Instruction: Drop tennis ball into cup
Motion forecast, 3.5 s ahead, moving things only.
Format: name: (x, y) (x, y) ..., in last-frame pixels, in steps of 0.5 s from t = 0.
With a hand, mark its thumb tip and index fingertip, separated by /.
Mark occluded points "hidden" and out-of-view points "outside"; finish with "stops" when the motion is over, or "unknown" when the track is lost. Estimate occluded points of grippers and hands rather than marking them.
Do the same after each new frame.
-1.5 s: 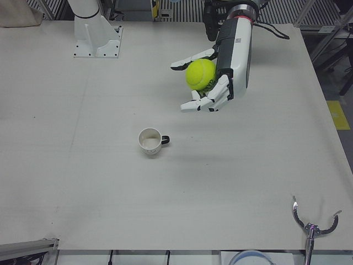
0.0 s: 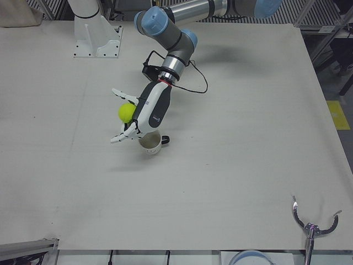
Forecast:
yellow tennis ball: (128, 113) (130, 121) (133, 129) (141, 135) (149, 142) hidden hidden (151, 144)
five-fingered robot hand: (113, 90)/(111, 141) (113, 97)/(114, 152) (115, 103)/(118, 161) (119, 104)/(127, 164) (123, 105)/(135, 167) (111, 107)/(126, 175) (129, 114)/(159, 195) (176, 126)/(234, 226)

